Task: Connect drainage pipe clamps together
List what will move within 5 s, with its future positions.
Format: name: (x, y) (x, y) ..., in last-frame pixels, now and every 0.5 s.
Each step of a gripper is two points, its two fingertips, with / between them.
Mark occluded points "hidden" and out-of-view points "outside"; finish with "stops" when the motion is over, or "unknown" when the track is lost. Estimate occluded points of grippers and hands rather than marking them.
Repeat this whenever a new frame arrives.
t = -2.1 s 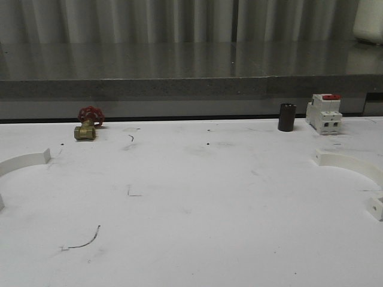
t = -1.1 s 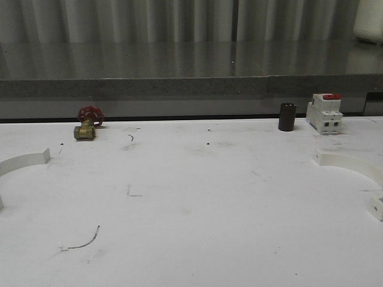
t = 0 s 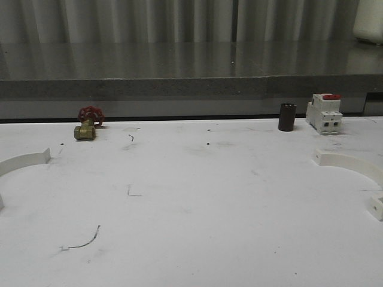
white half-ring pipe clamp: (8, 176) (8, 176) (8, 176) (8, 176) (9, 176) (10, 176) (11, 176) (16, 175) (80, 165) (143, 155) (181, 167)
left gripper: outside outside outside outside (0, 168)/(2, 163) (0, 173)/(2, 169) (0, 179)/(2, 174) (3, 181)/(6, 176) (60, 173)/(70, 168) (117, 165)/(133, 160) (150, 177)/(171, 171)

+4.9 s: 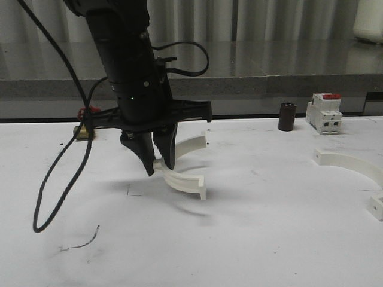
white half-ring pipe clamp: (181, 165) (181, 176) (180, 187) stops
left gripper: (150, 176)/(171, 169) (151, 186)/(172, 180) (148, 191)/(177, 187) outside outside outside outside outside outside outside outside
right gripper: outside outside outside outside outside outside outside outside outside (375, 162)/(382, 164) (366, 178)/(382, 181)

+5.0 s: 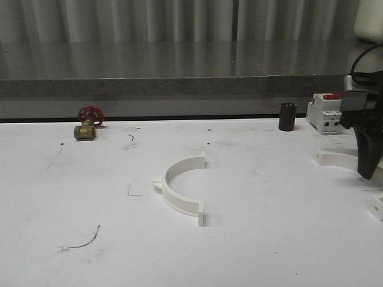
white half-ring pipe clamp: (361, 181) (361, 176) (347, 163) (305, 155) (259, 155) (235, 150) (233, 165) (238, 167) (237, 166) (235, 173) (233, 180)
right gripper: (366, 178)/(382, 181) (377, 180)/(382, 182) (363, 166)/(378, 168) (321, 157)/(339, 159) (273, 157)/(292, 160) (248, 154)/(267, 159) (247, 168)/(265, 173) (250, 170)/(268, 173) (249, 169)/(267, 172) (246, 175)/(265, 178) (244, 183)/(263, 186)

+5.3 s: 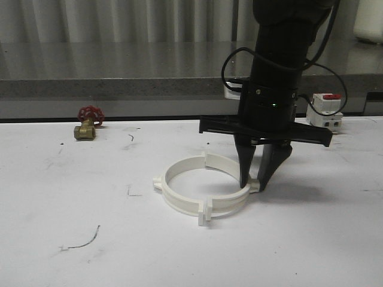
right gripper: (243, 188)/(261, 191) (242, 187)/(260, 190) (240, 187)/(262, 190) (244, 150)/(268, 153) outside outside outside outside outside outside outside

